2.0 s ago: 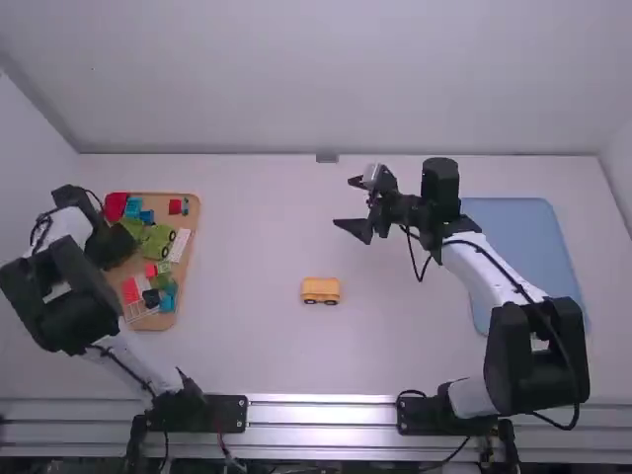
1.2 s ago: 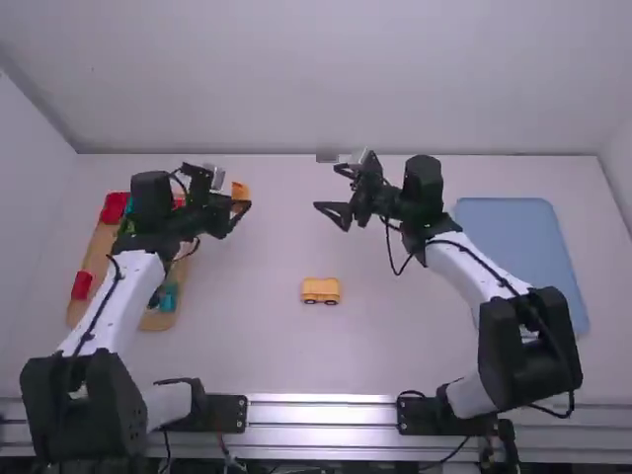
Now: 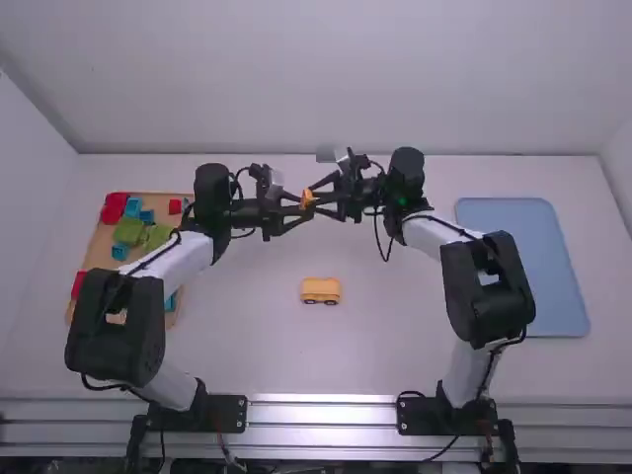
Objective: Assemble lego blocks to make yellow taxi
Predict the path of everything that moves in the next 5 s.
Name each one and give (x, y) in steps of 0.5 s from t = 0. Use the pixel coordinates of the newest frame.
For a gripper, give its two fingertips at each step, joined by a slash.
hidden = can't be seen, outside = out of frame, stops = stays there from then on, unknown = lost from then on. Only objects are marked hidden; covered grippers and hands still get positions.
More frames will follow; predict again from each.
yellow lego block: (307, 200) (314, 193) (327, 208) (350, 255) (366, 279) hidden hidden hidden (369, 291) stops
robot's left gripper: (311, 204)/(313, 213) (307, 193)/(316, 224) (286, 208)/(308, 228) (263, 201)/(291, 220) (257, 195)/(286, 214) (257, 195)/(286, 214) (257, 198)/(285, 217) (281, 220)/(293, 254) (305, 233)/(303, 274) stops
robot's right gripper: (307, 205)/(306, 194) (306, 203)/(305, 195) (328, 196)/(334, 194) (349, 249)/(354, 242) (363, 286)/(364, 277) (363, 296)/(364, 279) (355, 288)/(361, 249) (365, 294)/(376, 256) (373, 304)/(379, 268) (365, 305)/(369, 278) (368, 297)/(370, 283)

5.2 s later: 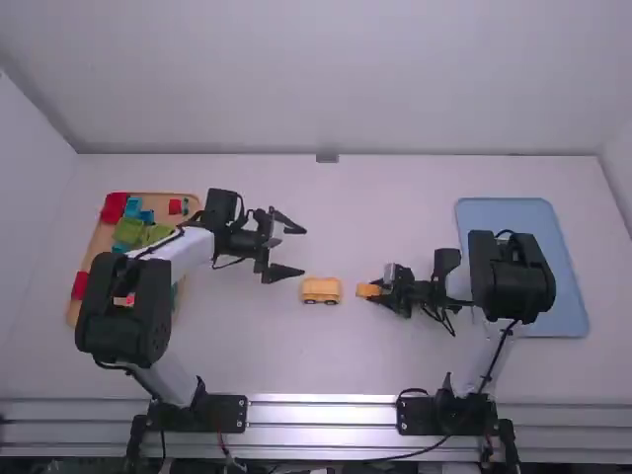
yellow lego block: (369, 290) (367, 278) (363, 267) (357, 269) (353, 272) (350, 273) (350, 273) (350, 273) (348, 274) (342, 274) (336, 276)
robot's left gripper: (306, 232)/(304, 272) (314, 253)/(312, 294) (316, 271)/(316, 307) (320, 267)/(320, 299) (319, 279)/(319, 301) (318, 271)/(320, 302) (328, 277)/(322, 308) (329, 278)/(326, 303) (323, 277)/(325, 299) stops
robot's right gripper: (368, 295)/(370, 285) (368, 288)/(369, 278) (361, 274)/(363, 263) (354, 277)/(356, 265) (349, 280)/(350, 269) (349, 279)/(351, 268) (349, 279)/(351, 268) (349, 279)/(351, 268) (349, 278)/(351, 266) (341, 281)/(343, 270) (334, 282)/(335, 270)

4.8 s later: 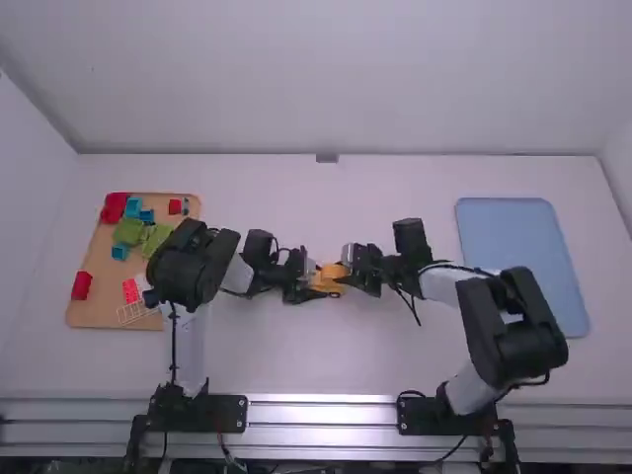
robot's right gripper: (334, 278)/(335, 267) (327, 279)/(328, 269) (327, 283)/(327, 272) (327, 284)/(327, 273) (326, 279)/(326, 268) (326, 282)/(326, 271) (327, 282)/(328, 271) (323, 280)/(324, 270) stops

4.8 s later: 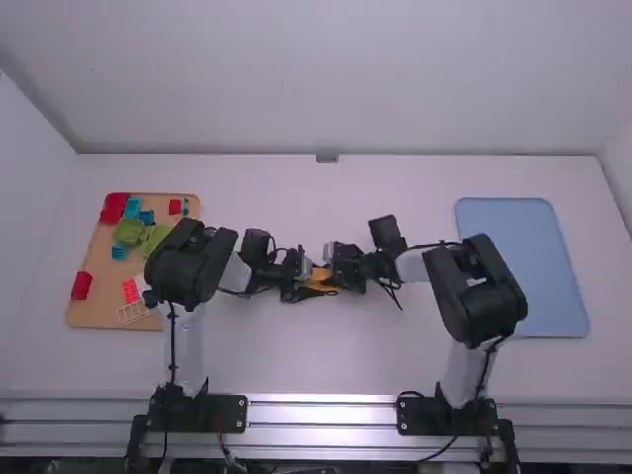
yellow lego block: (324, 275) (324, 275) (325, 275) (325, 275) (326, 276) (327, 276) (328, 276) (328, 276) (322, 276) (323, 272) (389, 246)
yellow wheeled car base: (323, 281) (323, 281) (324, 282) (324, 282) (325, 282) (325, 282) (325, 282) (324, 282) (323, 282) (326, 279) (392, 254)
robot's left gripper: (324, 271)/(325, 292) (324, 271)/(325, 292) (324, 271)/(325, 292) (324, 271)/(325, 292) (326, 272)/(327, 293) (326, 272)/(327, 293) (326, 266)/(327, 300) (314, 268)/(320, 302) (272, 232)/(290, 268) (222, 215)/(257, 233) (203, 210)/(242, 220)
robot's right gripper: (322, 283)/(323, 272) (322, 283)/(322, 273) (322, 283)/(322, 273) (320, 282)/(321, 271) (320, 286)/(321, 271) (323, 280)/(324, 263) (347, 293)/(348, 259) (336, 298)/(340, 261) (317, 293)/(318, 259) (312, 289)/(314, 268) (375, 261)/(386, 242)

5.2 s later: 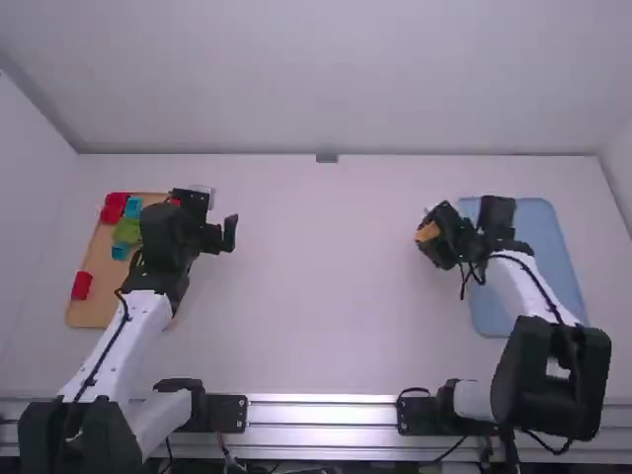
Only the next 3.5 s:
yellow lego block: (431, 231) (491, 243) hidden (503, 270) (503, 270) hidden hidden (503, 270)
yellow wheeled car base: (433, 239) (491, 253) (499, 276) (501, 277) (501, 277) hidden hidden (501, 277)
robot's left gripper: (194, 208)/(235, 216) (191, 209)/(233, 216) (192, 213)/(234, 220) (171, 194)/(219, 201) (165, 193)/(211, 198) (158, 208)/(190, 209) (177, 244)/(188, 245) (196, 263)/(196, 263)
robot's right gripper: (423, 243)/(441, 228) (485, 244)/(509, 244) (481, 257)/(518, 265) (469, 218)/(516, 218) (449, 207)/(494, 203) (457, 215)/(487, 215) (456, 253)/(467, 253) (453, 270)/(453, 270)

